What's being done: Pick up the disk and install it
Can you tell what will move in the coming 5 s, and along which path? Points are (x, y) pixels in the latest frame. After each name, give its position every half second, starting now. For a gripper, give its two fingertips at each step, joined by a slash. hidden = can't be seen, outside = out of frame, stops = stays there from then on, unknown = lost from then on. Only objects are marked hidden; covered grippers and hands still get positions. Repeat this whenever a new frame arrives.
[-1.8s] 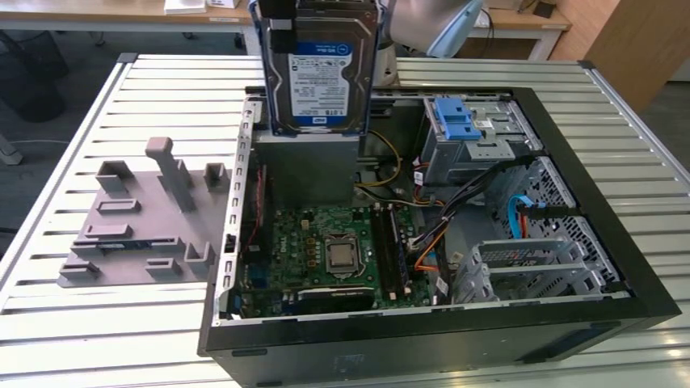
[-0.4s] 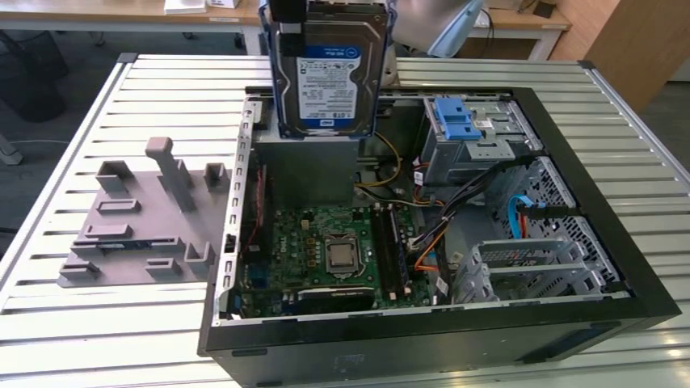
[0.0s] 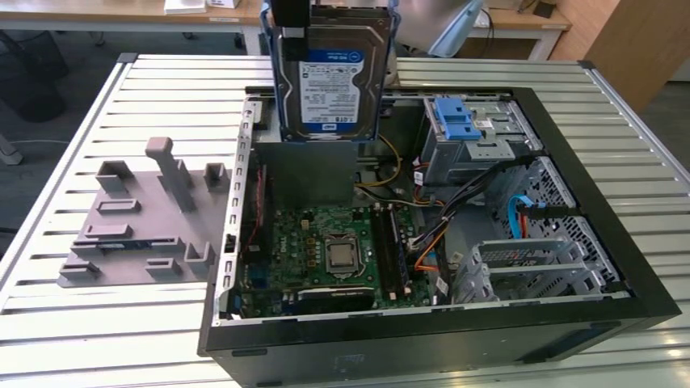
hard disk in blue caddy: (331, 71) (339, 80) (356, 85) (380, 86) (385, 88) (386, 89) (386, 90) (387, 92) (387, 94) stops
black two-finger gripper: (294, 56)/(295, 46) (302, 66)/(303, 56) (321, 71)/(322, 60) (347, 72)/(347, 61) (353, 73)/(353, 62) (354, 74)/(354, 63) (354, 75)/(354, 64) (355, 77)/(355, 66) (355, 79)/(355, 68) stops

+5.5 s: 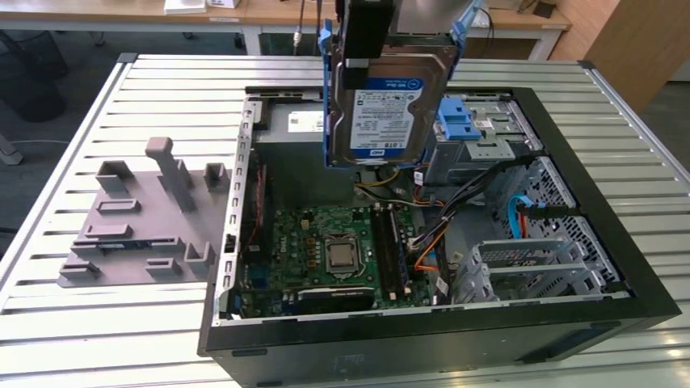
hard disk in blue caddy: (388, 100) (391, 106) (394, 112) (397, 118) (403, 123) (409, 129) (415, 135) (420, 141) (422, 144) (426, 151) (432, 161)
black two-finger gripper: (356, 85)/(356, 73) (358, 92)/(357, 80) (360, 99)/(359, 86) (362, 106)/(361, 93) (369, 112)/(368, 98) (375, 118)/(374, 104) (382, 123)/(380, 110) (388, 129)/(386, 115) (389, 133)/(387, 119) (392, 140)/(390, 126) (398, 150)/(396, 135)

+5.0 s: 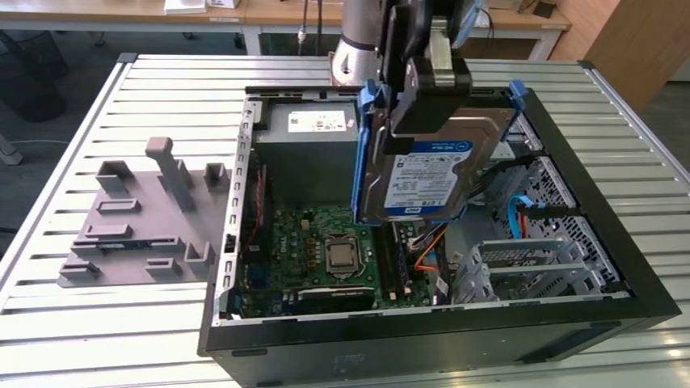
hard disk in blue caddy: (432, 161) (443, 166) (453, 171) (464, 177) (474, 180) (485, 183) (495, 185) (506, 188) (511, 195) (523, 196) (534, 196)
black two-finger gripper: (398, 150)/(396, 135) (409, 156)/(406, 141) (420, 163)/(417, 147) (431, 170)/(427, 154) (443, 175)/(438, 159) (455, 180)/(449, 163) (466, 185)/(460, 167) (479, 189)/(472, 172) (485, 197)/(479, 179) (499, 198)/(492, 179) (511, 198)/(503, 180)

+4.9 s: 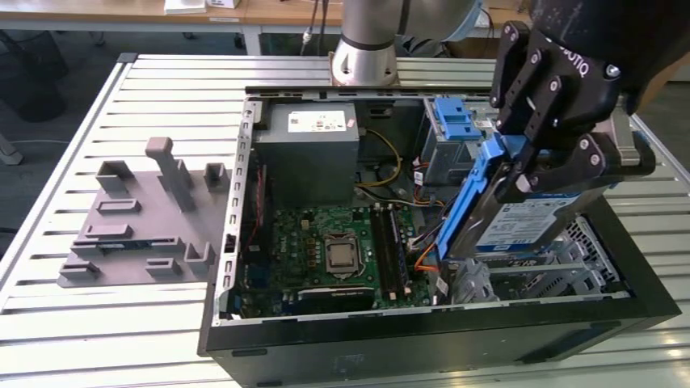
hard disk in blue caddy: (533, 196) (538, 196) (545, 196) (554, 196) (561, 197) (567, 197) (574, 198) (579, 198) (581, 199) stops
black two-finger gripper: (510, 198)/(502, 180) (515, 198)/(507, 180) (522, 198)/(514, 180) (532, 198)/(523, 180) (538, 199)/(529, 180) (545, 199)/(536, 181) (552, 199)/(542, 181) (558, 200)/(548, 181) (562, 200)/(552, 183) (565, 201)/(556, 184) (569, 202)/(559, 185)

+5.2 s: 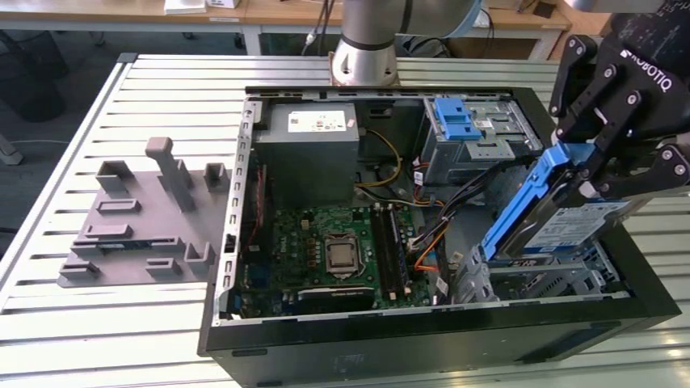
hard disk in blue caddy: (585, 202) (584, 203) (582, 204) (581, 205) (579, 206) (577, 208) (576, 209) (574, 210) stops
black two-finger gripper: (570, 203)/(561, 185) (569, 204)/(559, 187) (568, 206)/(558, 188) (567, 207)/(557, 190) (565, 209)/(556, 191) (563, 211)/(554, 193) (561, 213)/(552, 195) (559, 215)/(549, 197) stops

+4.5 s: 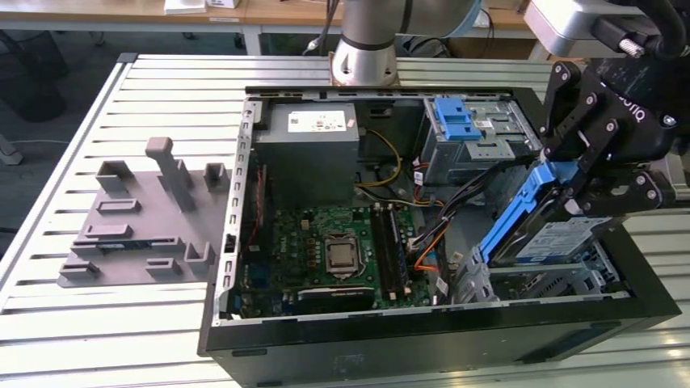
hard disk in blue caddy: (572, 212) (572, 213) (571, 214) (569, 217) (567, 219) (565, 221) (562, 224) (560, 227) (558, 230) (555, 233) (554, 235)
black two-finger gripper: (556, 218)/(547, 200) (555, 218)/(545, 201) (553, 220)/(544, 203) (551, 223)/(542, 206) (549, 226)/(540, 208) (547, 228)/(538, 211) (544, 231)/(536, 214) (542, 234)/(533, 217) (539, 237)/(531, 220) (537, 239)/(529, 222) (535, 241)/(527, 224)

